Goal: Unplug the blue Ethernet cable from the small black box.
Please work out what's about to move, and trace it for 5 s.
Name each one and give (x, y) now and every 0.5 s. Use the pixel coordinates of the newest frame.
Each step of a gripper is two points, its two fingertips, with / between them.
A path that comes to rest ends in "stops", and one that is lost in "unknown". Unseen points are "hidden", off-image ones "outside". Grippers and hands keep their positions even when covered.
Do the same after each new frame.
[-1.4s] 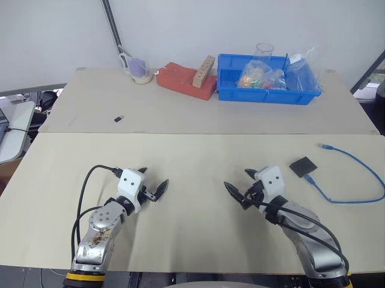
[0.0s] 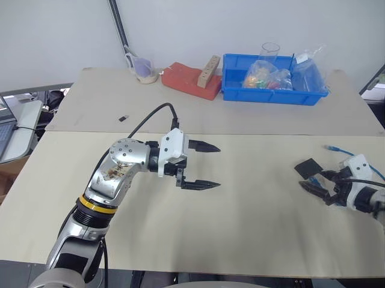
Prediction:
small black box: (309, 169) (308, 170) (247, 131) (218, 130) (212, 138) (210, 152) (211, 156) (212, 155) (212, 157) (213, 159) (213, 161)
blue Ethernet cable: (356, 180) (356, 181) (309, 143) (286, 137) (279, 141) (277, 153) (277, 157) stops
left gripper: (221, 151)/(221, 184) (219, 146)/(220, 180) (204, 123)/(213, 139) (210, 123)/(217, 137) (212, 131)/(215, 140) (210, 145)/(213, 154) (211, 149)/(214, 159) (212, 149)/(215, 159) (213, 151)/(215, 161) (213, 153)/(215, 163) (213, 154)/(215, 164)
right gripper: (318, 172)/(298, 182) (314, 178)/(308, 181) (258, 134)/(257, 140) (229, 129)/(230, 136) (223, 135)/(223, 148) (228, 143)/(227, 165) (226, 152)/(224, 169) (220, 152)/(218, 166) (222, 155)/(221, 167) (224, 157)/(223, 169) (225, 161)/(224, 169)

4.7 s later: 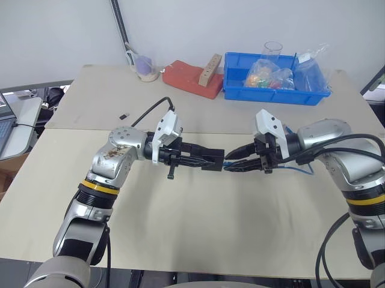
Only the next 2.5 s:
small black box: (213, 160) (212, 161) (201, 161) (187, 158) (167, 146) (170, 142)
blue Ethernet cable: (277, 158) (277, 158) (286, 165) (292, 171) (298, 179) (296, 178)
left gripper: (214, 154)/(215, 163) (213, 154)/(215, 164) (202, 155)/(204, 164) (188, 154)/(191, 160) (168, 142)/(171, 148) (168, 139)/(181, 152)
right gripper: (224, 158)/(224, 169) (226, 162)/(224, 169) (235, 167)/(232, 181) (242, 169)/(238, 193) (221, 142)/(215, 171) (227, 138)/(218, 164)

